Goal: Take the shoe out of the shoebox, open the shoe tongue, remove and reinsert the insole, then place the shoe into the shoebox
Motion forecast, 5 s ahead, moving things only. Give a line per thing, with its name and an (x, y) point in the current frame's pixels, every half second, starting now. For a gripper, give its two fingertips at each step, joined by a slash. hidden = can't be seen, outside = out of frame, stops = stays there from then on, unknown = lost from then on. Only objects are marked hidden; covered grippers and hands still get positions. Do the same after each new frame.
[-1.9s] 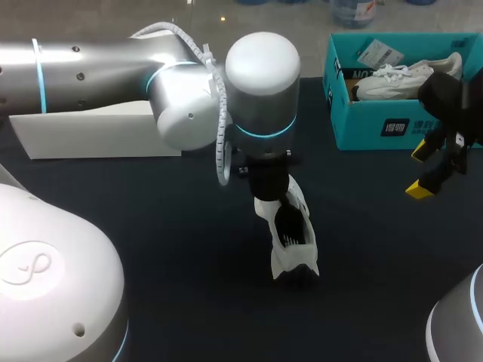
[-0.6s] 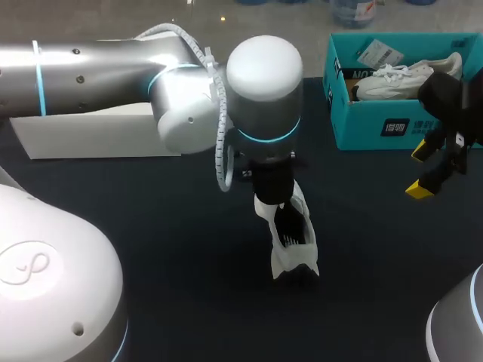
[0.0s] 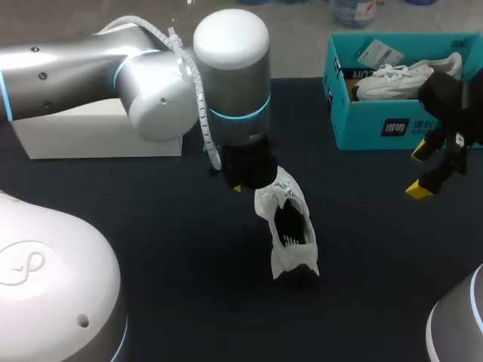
white sneaker with black trim: (286, 223) (286, 223) (286, 223) (286, 223) (286, 223) (286, 223) (286, 223) (286, 223) (284, 223) (276, 222) (274, 221)
robot's left gripper: (253, 180)/(240, 187) (262, 177)/(228, 196) (250, 189)/(229, 218) (241, 202)/(228, 235) (240, 197)/(232, 230) (264, 226)/(256, 261) (285, 238)/(283, 275) (297, 244)/(298, 280) (299, 249)/(301, 277) (296, 262)/(296, 267) (297, 259)/(297, 263)

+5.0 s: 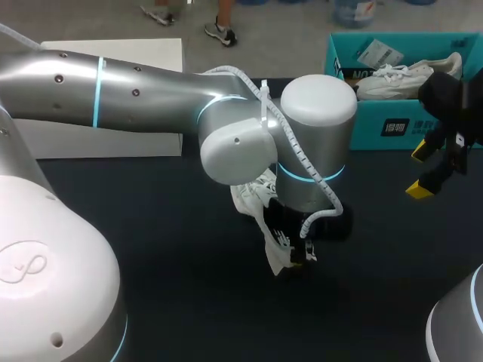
white sneaker with black trim: (274, 221) (269, 178) (262, 135) (255, 115) (248, 108) (208, 79) (147, 56) (132, 55) (129, 53) (130, 54) (136, 59)
robot's left gripper: (297, 259)/(297, 263) (286, 217)/(286, 221) (276, 171)/(275, 175) (271, 153)/(270, 156) (267, 150)/(267, 154) (225, 98)/(225, 101) (168, 69)/(169, 71) (160, 68)/(161, 70) (159, 69)/(160, 71) (133, 71)/(132, 73) (109, 80)/(106, 82)

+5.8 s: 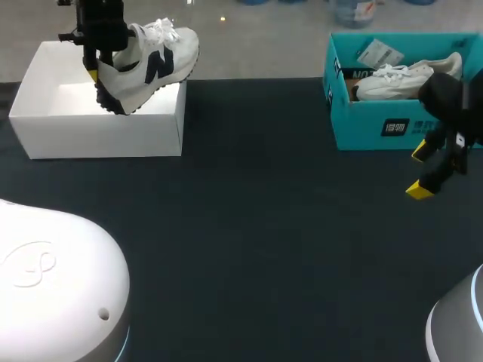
white sneaker with black trim: (146, 66) (147, 69) (142, 69) (129, 67) (113, 71) (108, 74) (108, 80) (108, 87) (107, 96) (107, 106) (107, 116)
robot's left gripper: (101, 80)/(96, 80) (101, 77)/(97, 78) (87, 70)/(83, 69) (67, 55)/(63, 54) (47, 60)/(43, 58) (46, 63)/(42, 61) (50, 67)/(47, 65) (49, 73)/(45, 72) (50, 84)/(47, 82) (51, 101)/(48, 100) (52, 112)/(49, 110)

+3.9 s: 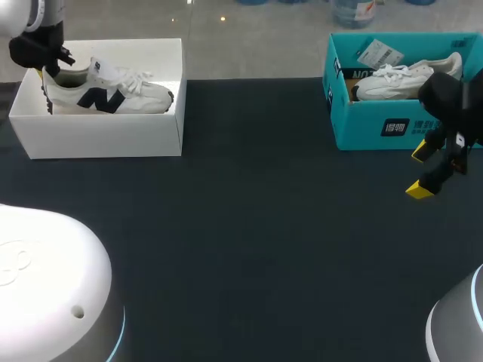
white sneaker with black trim: (107, 94) (107, 104) (107, 114) (107, 119) stops
robot's left gripper: (50, 81)/(47, 79) (52, 97)/(49, 96) (52, 111)/(48, 109) (59, 107)/(44, 100) (72, 87)/(39, 75) (77, 78)/(41, 68) stops
robot's right gripper: (412, 195)/(417, 162) (412, 195)/(417, 162) (412, 195)/(417, 162) (412, 195)/(417, 162) (412, 195)/(417, 162) (412, 195)/(417, 162) (412, 195)/(417, 162) (428, 191)/(434, 159) (451, 153)/(471, 134) (459, 132)/(481, 121) (458, 131)/(480, 120)

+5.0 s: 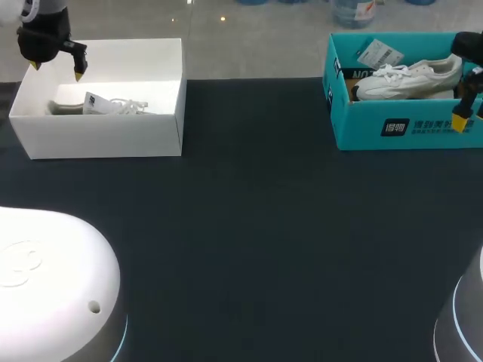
robot's right gripper: (458, 131)/(480, 120) (460, 127)/outside (463, 107)/outside (464, 88)/outside (451, 77)/outside (451, 75)/outside (455, 72)/outside (453, 62)/outside (446, 58)/(477, 54) (441, 66)/(471, 60) (442, 68)/(471, 62)

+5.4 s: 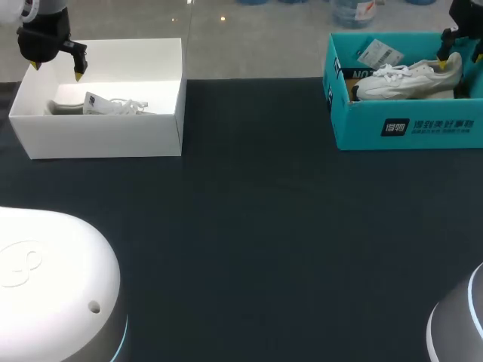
white sneaker with black trim: (408, 83) (408, 83) (407, 83) (405, 84) (410, 73) (418, 54) (427, 32) (436, 10) (433, 12) (431, 13) (417, 27)
robot's right gripper: (443, 68)/(472, 62) (438, 68)/(465, 62) (438, 70)/(462, 66) (451, 68)/(456, 68) (456, 60)/(459, 60) (467, 34)/(470, 33) outside outside outside outside outside

